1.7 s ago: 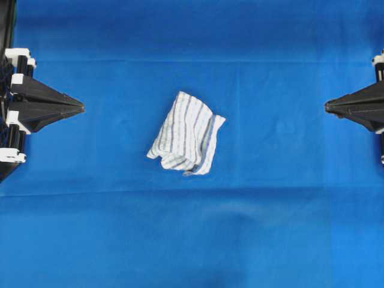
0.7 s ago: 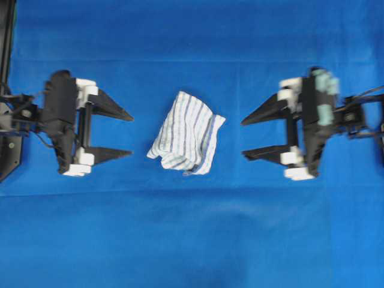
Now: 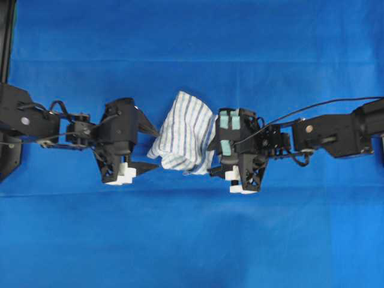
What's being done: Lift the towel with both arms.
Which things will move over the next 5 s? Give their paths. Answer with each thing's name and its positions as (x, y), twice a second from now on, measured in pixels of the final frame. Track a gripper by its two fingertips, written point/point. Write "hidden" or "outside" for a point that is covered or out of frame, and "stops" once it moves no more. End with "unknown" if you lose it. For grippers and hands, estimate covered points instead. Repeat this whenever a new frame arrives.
blue-striped white towel: (187, 136) (186, 135) (184, 133) (183, 122) (188, 102) (188, 117) (187, 133) (187, 142) stops
robot's left gripper: (161, 132)/(159, 170) (167, 143)/(166, 156) (167, 147)/(167, 151) (159, 127)/(159, 132) (161, 98)/(161, 105) (170, 79)/(168, 99) (171, 67)/(166, 127) (164, 120)/(157, 167) (160, 143)/(155, 181) (167, 152)/(163, 187) (169, 162)/(167, 173)
robot's right gripper: (209, 177)/(209, 142) (204, 168)/(204, 151) (203, 160)/(203, 147) (218, 141)/(218, 125) (243, 104)/(243, 85) (242, 94)/(242, 74) (244, 109)/(246, 54) (234, 147)/(236, 103) (213, 183)/(214, 146) (205, 193)/(206, 159) (197, 188)/(199, 165)

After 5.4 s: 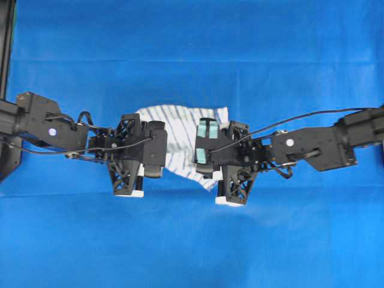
blue-striped white towel: (186, 144) (191, 146) (207, 86) (220, 64) (222, 84) (218, 114) (217, 118) (217, 118) (217, 118) (217, 118) (215, 114)
robot's left gripper: (164, 164)/(163, 170) (165, 144)/(164, 152) (178, 67)/(179, 77) (197, 47)/(197, 58) (198, 40)/(198, 76) (198, 45)/(196, 109) (197, 90)/(194, 142) (198, 112)/(197, 155) (202, 129)/(200, 167) (203, 130)/(201, 166) (202, 140)/(202, 143)
robot's right gripper: (204, 178)/(205, 166) (216, 146)/(218, 131) (249, 92)/(252, 73) (269, 67)/(272, 45) (268, 73)/(273, 39) (263, 85)/(273, 26) (245, 122)/(252, 75) (238, 147)/(243, 108) (235, 161)/(239, 126) (233, 162)/(237, 129) (232, 148)/(234, 136)

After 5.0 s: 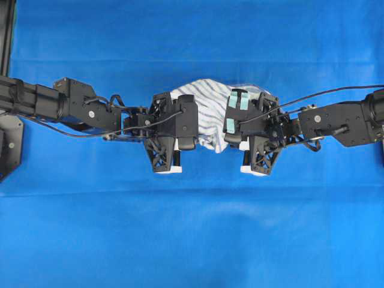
blue-striped white towel: (215, 114) (211, 111) (205, 98) (197, 65) (197, 63) (201, 88) (206, 125) stops
robot's left gripper: (202, 140)/(202, 143) (193, 126)/(193, 130) (173, 89)/(173, 94) (160, 56)/(160, 61) (159, 53)/(159, 59) (160, 40)/(160, 90) (161, 50)/(161, 110) (173, 101)/(170, 148) (179, 126)/(176, 166) (181, 132)/(179, 169) (180, 145)/(179, 156)
robot's right gripper: (232, 148)/(234, 136) (231, 128)/(234, 113) (234, 91)/(239, 73) (235, 60)/(240, 39) (235, 61)/(240, 39) (230, 78)/(242, 26) (231, 89)/(243, 34) (225, 133)/(233, 91) (223, 158)/(229, 123) (222, 159)/(228, 127) (223, 144)/(225, 133)

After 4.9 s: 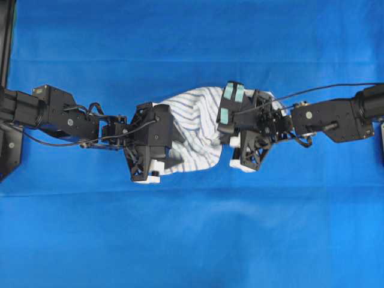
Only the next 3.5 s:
blue-striped white towel: (204, 127) (203, 123) (197, 118) (190, 90) (183, 68) (181, 57) (185, 58) (185, 93)
robot's left gripper: (182, 139)/(181, 162) (177, 145)/(177, 148) (179, 128)/(179, 132) (166, 81)/(166, 85) (158, 48)/(158, 53) (149, 19)/(149, 25) (150, 9)/(150, 40) outside/(149, 69)
robot's right gripper: (222, 149)/(226, 130) (222, 141)/(225, 130) (226, 111)/(230, 98) (240, 59)/(245, 42) (248, 28)/(254, 8) (255, 10)/outside (253, 22)/outside (249, 35)/outside

